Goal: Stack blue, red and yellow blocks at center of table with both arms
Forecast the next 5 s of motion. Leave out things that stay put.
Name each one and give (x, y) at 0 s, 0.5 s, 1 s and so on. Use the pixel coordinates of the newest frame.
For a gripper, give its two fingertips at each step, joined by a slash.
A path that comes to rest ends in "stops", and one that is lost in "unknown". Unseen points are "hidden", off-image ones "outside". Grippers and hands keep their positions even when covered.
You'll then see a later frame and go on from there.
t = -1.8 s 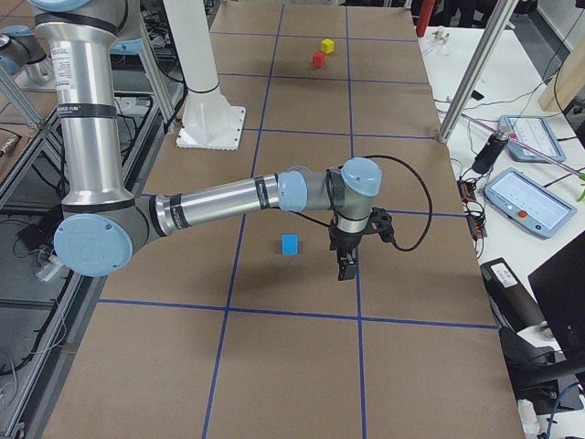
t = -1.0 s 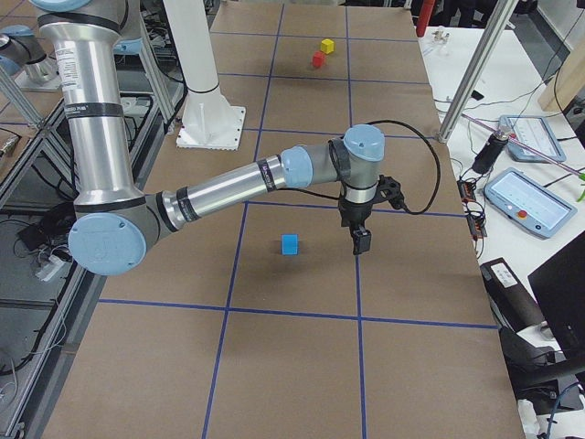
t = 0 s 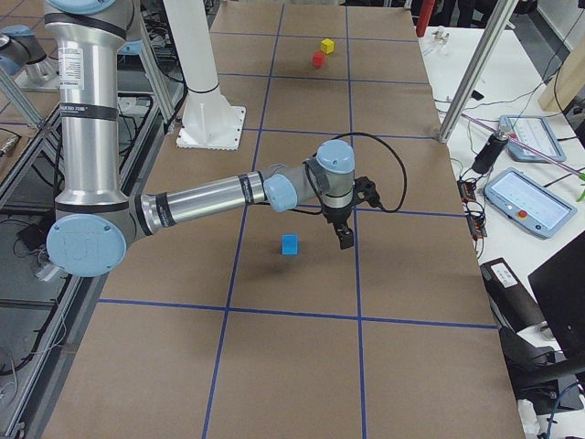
blue block: (290, 244) (290, 244) (290, 244) (290, 244) (301, 223) (317, 191) (331, 160) (334, 138) (333, 131) stops
robot's right gripper: (323, 223)/(332, 246) (297, 226)/(301, 248) (291, 238)/(294, 260) (290, 243)/(293, 259) (297, 228)/(300, 240) (321, 192)/(324, 203) (332, 155)/(335, 163) (333, 131)/(334, 138) (330, 129)/(331, 136) (330, 127)/(330, 137) (342, 110)/(342, 124)

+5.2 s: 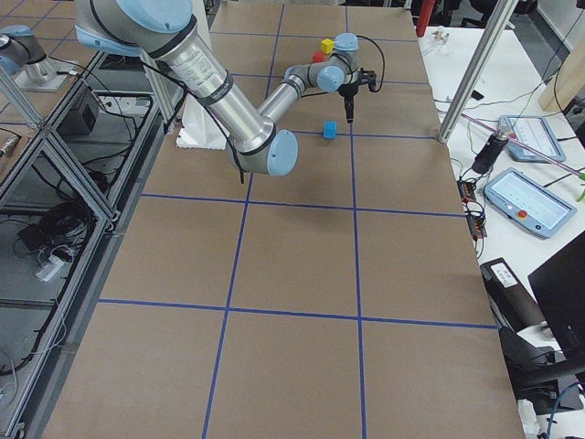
red block: (318, 59) (318, 59) (318, 59) (318, 60) (317, 60) (324, 58) (331, 56) (337, 68) (341, 90) (338, 101) (334, 111)
robot's left gripper: outside (349, 13)/(345, 19) (332, 44)/(328, 52) (323, 55)/(319, 63) (320, 60)/(315, 67) (318, 61)/(315, 65) (328, 55)/(326, 60) (340, 63)/(339, 69) (342, 90)/(343, 96) (334, 109)/(334, 116) (335, 116)/(334, 124)
robot's right gripper: (353, 108)/(354, 123) (379, 127)/(384, 146) (372, 176)/(381, 198) (362, 191)/(372, 214) (363, 193)/(373, 215) (363, 193)/(373, 215) (358, 200)/(368, 223) (345, 231)/(357, 256) (329, 258)/(341, 285) (326, 262)/(338, 289) (326, 262)/(338, 289)

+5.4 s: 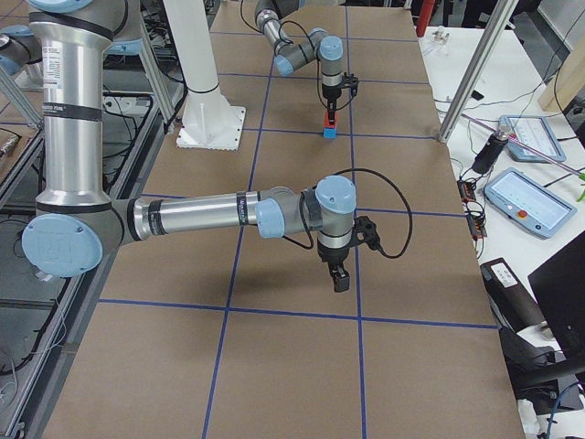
robot's left gripper: (331, 119)/(331, 126) (331, 119)/(330, 127) (331, 119)/(330, 127) (333, 118)/(332, 126) (332, 118)/(331, 126) (332, 119)/(331, 127) (332, 120)/(331, 127) (331, 118)/(330, 128) (334, 110)/(332, 123) (346, 75)/(342, 86) (359, 30)/(351, 40)
robot's right gripper: (327, 262)/(338, 289) (326, 262)/(338, 289) (326, 262)/(338, 290) (326, 263)/(338, 290) (326, 263)/(338, 290) (326, 262)/(338, 289) (326, 262)/(338, 289) (326, 262)/(338, 289) (326, 262)/(338, 290) (316, 276)/(325, 305) (307, 288)/(313, 319)

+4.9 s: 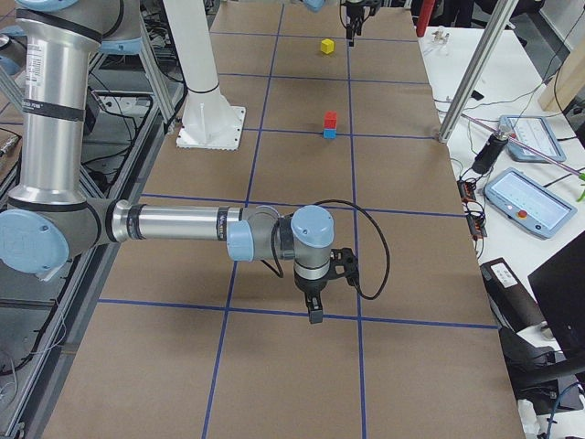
yellow block: (327, 46) (327, 46) (327, 46) (327, 46) (327, 46) (327, 46) (328, 46) (330, 47) (333, 48) (336, 49) (348, 60)
robot's left gripper: (357, 40)/(350, 50) (355, 16)/(346, 24) (344, 23)/(337, 31) (333, 39)/(326, 46) (330, 39)/(322, 46) (330, 40)/(322, 47) (328, 45)/(319, 52) (328, 48)/(319, 54) (327, 50)/(322, 54) (337, 52)/(333, 57) (350, 60)/(348, 65)

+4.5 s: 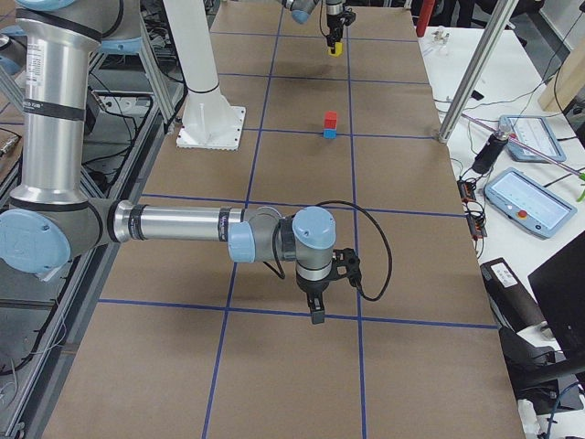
yellow block: (335, 48) (347, 60) (348, 73) (342, 88) (338, 96) (333, 104) (331, 109) stops
robot's left gripper: (335, 52)/(331, 56) (349, 59)/(347, 64) (349, 76)/(349, 81) (342, 88)/(343, 94) (334, 104)/(334, 112) (330, 108)/(330, 116) stops

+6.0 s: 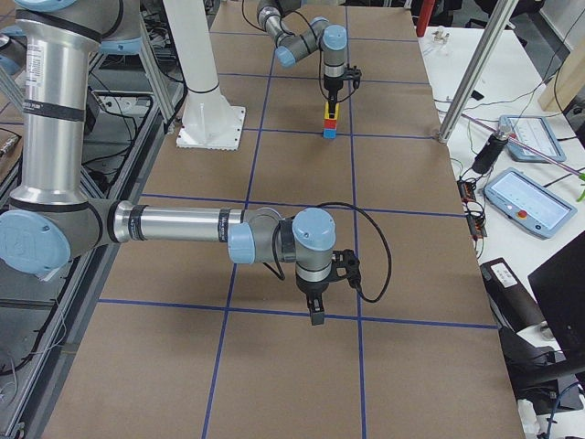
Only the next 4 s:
robot's left gripper: (332, 107)/(330, 120) (332, 87)/(329, 99) (335, 47)/(329, 58) (341, 11)/(333, 20) outside/(326, 8) outside/(322, 7) outside outside outside

